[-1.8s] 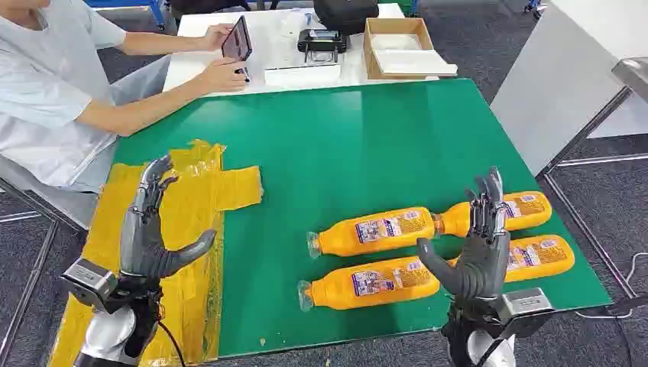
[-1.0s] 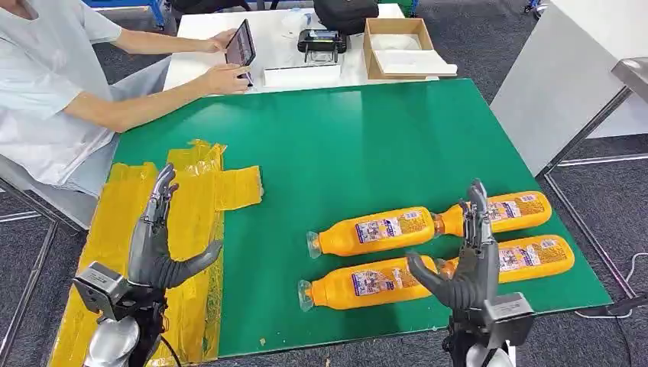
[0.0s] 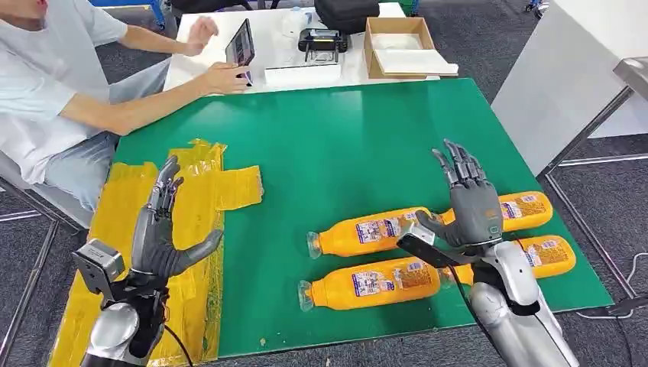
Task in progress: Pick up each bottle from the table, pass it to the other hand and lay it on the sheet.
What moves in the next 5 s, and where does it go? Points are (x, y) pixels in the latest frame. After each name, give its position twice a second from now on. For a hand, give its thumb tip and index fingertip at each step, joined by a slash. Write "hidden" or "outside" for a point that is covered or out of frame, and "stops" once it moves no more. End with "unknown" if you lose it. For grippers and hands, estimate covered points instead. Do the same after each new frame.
left robot hand: (220, 232)/(174, 157) (220, 229)/(174, 155) (223, 229)/(179, 154) (226, 228)/(184, 152) (229, 225)/(190, 147) (232, 222)/(194, 143) (234, 218)/(196, 141) (236, 212)/(196, 136) (238, 206)/(197, 131) (239, 208)/(199, 134) (239, 211)/(200, 139)
right robot hand: (418, 214)/(434, 150) (414, 215)/(425, 152) (409, 220)/(413, 162) (398, 224)/(393, 169) (388, 229)/(374, 177) (383, 233)/(361, 183) (380, 237)/(354, 187) (378, 245)/(349, 197) (377, 252)/(345, 205) (384, 251)/(356, 206) (395, 249)/(372, 206)
human hand on the left: (206, 40)/(217, 29) (69, 43)/(46, 53) (86, 20)/(65, 28) (89, 15)/(76, 33) (88, 9)/(81, 29) (81, 7)/(75, 26) (76, 10)/(70, 30) (69, 8)/(76, 20) (65, 6)/(82, 11) (66, 4)/(80, 10) (64, 3)/(74, 8)

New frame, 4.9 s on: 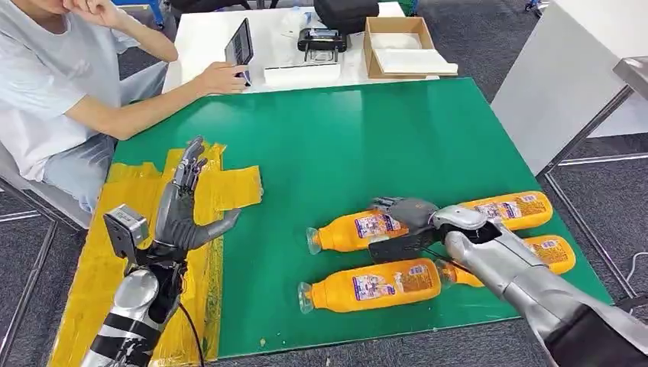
orange juice bottle: (374, 228) (374, 229) (370, 224) (364, 223) (358, 222) (372, 208) (392, 190) (392, 187) (346, 202) (298, 219) (288, 225)
left robot hand: (239, 211)/(200, 139) (239, 210)/(200, 138) (239, 211)/(201, 140) (243, 223)/(208, 150) (248, 236)/(215, 159) (260, 245)/(237, 163) (274, 254)/(263, 166) (280, 260)/(275, 169) (286, 263)/(286, 170) (292, 263)/(295, 169) (294, 261)/(295, 166)
right robot hand: (395, 249)/(371, 206) (397, 248)/(376, 206) (396, 245)/(377, 203) (386, 248)/(375, 202) (377, 252)/(372, 202) (376, 241)/(390, 196) (377, 227)/(413, 188) (370, 223)/(414, 189) (338, 239)/(366, 191) (307, 255)/(317, 194) (299, 261)/(307, 200)
human hand on the left: (64, 3)/(73, 9) (67, 2)/(78, 6) (67, 3)/(77, 5) (69, 4)/(80, 5) (71, 4)/(82, 5) (71, 4)/(83, 5) (70, 4)/(83, 6) (72, 4)/(84, 7) (73, 3)/(86, 5) (75, 2)/(88, 6) (86, 2)/(98, 10)

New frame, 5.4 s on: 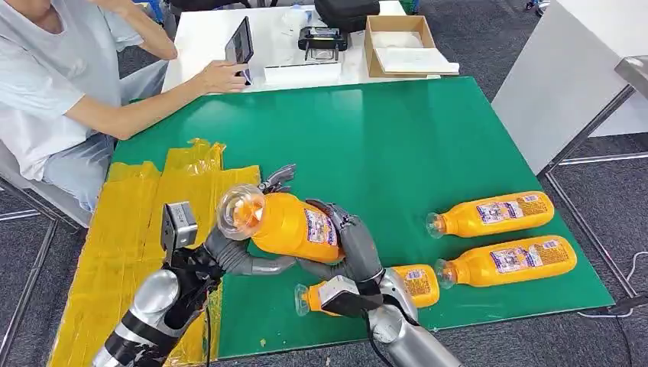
orange juice bottle: (288, 225) (289, 222) (289, 231) (293, 235) (294, 235) (291, 240) (285, 245) (285, 245) (285, 243) (268, 233) (226, 210)
left robot hand: (295, 261)/(295, 166) (298, 255)/(300, 171) (298, 266)/(298, 177) (305, 273)/(301, 178) (306, 274)/(302, 178) (308, 276)/(305, 178) (309, 278)/(307, 178) (310, 277)/(308, 184) (310, 274)/(308, 197) (296, 259)/(290, 196) (261, 228)/(246, 175)
right robot hand: (299, 261)/(307, 200) (301, 260)/(307, 198) (300, 268)/(305, 210) (304, 272)/(307, 211) (305, 272)/(308, 211) (306, 273)/(305, 210) (308, 275)/(301, 207) (309, 274)/(300, 206) (309, 273)/(298, 205) (315, 269)/(311, 201) (331, 262)/(345, 193)
human hand on the left: (91, 1)/(101, 2) (97, 1)/(106, 1) (99, 1)/(108, 1) (100, 1)/(109, 1) (105, 1)/(114, 1) (107, 1)/(116, 1) (92, 1)/(101, 1) (86, 1)/(97, 1) (87, 1)/(98, 1) (88, 1)/(98, 1) outside

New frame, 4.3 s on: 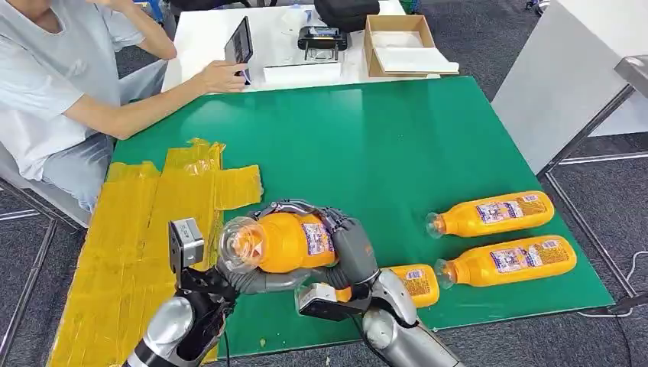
orange juice bottle: (285, 242) (243, 219) (202, 196) (160, 172) (166, 180) (171, 187) (175, 195) (179, 202) (190, 200) (194, 200) (200, 200)
left robot hand: (310, 272)/(308, 205) (275, 241)/(264, 183) (240, 210)/(220, 162) (205, 178)/(176, 141) (201, 197)/(193, 159) (201, 211)/(204, 174) (203, 218)/(209, 184) (206, 225)/(213, 194) (212, 225)/(225, 188) (216, 225)/(232, 185) (241, 222)/(243, 175)
right robot hand: (309, 272)/(297, 205) (324, 265)/(331, 196) (340, 257)/(366, 188) (355, 250)/(401, 179) (376, 243)/(435, 167) (388, 238)/(454, 160) (388, 237)/(454, 160) (388, 235)/(453, 159) (386, 235)/(449, 159) (385, 233)/(445, 158) (383, 240)/(435, 165)
human hand on the left: (88, 1)/(98, 1) outside outside outside outside (64, 5)/(78, 13) (67, 4)/(80, 11) (70, 3)/(81, 9) (74, 4)/(86, 10) (72, 7)/(87, 18) (69, 11)/(81, 19)

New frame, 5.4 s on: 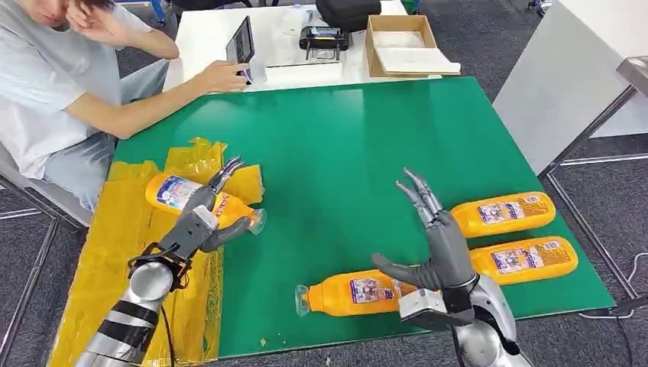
orange juice bottle: (201, 201) (201, 201) (200, 201) (200, 201) (200, 201) (200, 201) (245, 122) (267, 86) stops
orange juice bottle: (370, 291) (370, 291) (370, 291) (371, 290) (372, 289) (372, 289) (371, 289) (371, 290) (371, 263) (371, 243) (371, 237)
left robot hand: (249, 220)/(243, 161) (238, 216)/(242, 158) (236, 214)/(245, 155) (247, 218)/(247, 153) (258, 222)/(247, 154) (263, 225)/(247, 153) (270, 231)/(254, 153) (273, 236)/(255, 154) (273, 244)/(254, 157) (271, 248)/(250, 159) (266, 247)/(246, 158)
right robot hand: (374, 258)/(397, 182) (379, 297)/(375, 227) (391, 320)/(370, 256) (409, 315)/(386, 258) (416, 309)/(395, 254) (416, 309)/(396, 253) (414, 311)/(397, 261) (413, 313)/(398, 264) (406, 293)/(403, 242) (402, 279)/(408, 226) (399, 277)/(409, 222)
human hand on the left: (70, 8)/(78, 3) (66, 17)/(64, 20) (58, 18)/(40, 25) (57, 16)/(30, 23) (61, 10)/(48, 18) (64, 2)/(71, 15) (66, 7)/(79, 20) (70, 11)/(83, 22) (76, 11)/(84, 30) (72, 21)/(79, 42) (64, 34)/(74, 48)
human hand on the right: (237, 62)/(249, 66) (236, 62)/(248, 66) (236, 62)/(248, 66) (235, 63)/(249, 72) (215, 113)/(221, 136) (192, 175)/(183, 213) (235, 120)/(248, 142) (244, 89)/(255, 100) (238, 71)/(243, 78) stops

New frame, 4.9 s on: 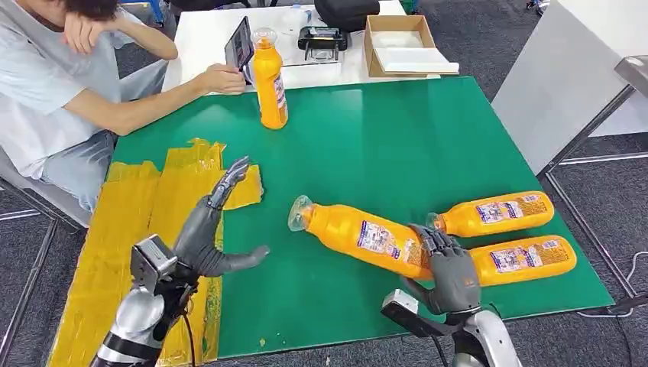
orange juice bottle: (373, 240) (364, 223) (357, 211) (347, 205) (337, 200) (334, 201) (304, 216) (280, 229) (272, 228) (268, 225) (264, 223)
left robot hand: (268, 248)/(247, 158) (256, 243)/(243, 158) (250, 241)/(241, 157) (258, 245)/(247, 157) (264, 247)/(253, 156) (265, 246)/(254, 155) (276, 254)/(276, 168) (280, 253)/(283, 170) (279, 252)/(284, 175) (278, 244)/(283, 200) (274, 241)/(278, 198)
right robot hand: (402, 279)/(410, 225) (388, 267)/(404, 211) (376, 259)/(397, 202) (366, 253)/(385, 198) (357, 248)/(374, 195) (354, 248)/(372, 197) (335, 259)/(344, 203) (317, 267)/(321, 211) (307, 271)/(311, 212) (301, 267)/(305, 211) (300, 271)/(309, 210)
human hand on the left: (64, 35)/(73, 51) (67, 26)/(76, 38) (69, 22)/(78, 31) (65, 27)/(75, 34) (60, 27)/(72, 32) (67, 18)/(77, 20) (64, 7)/(83, 10) (75, 2)/(86, 5) (70, 2)/(82, 6) (68, 3)/(79, 9) (61, 3)/(77, 15)

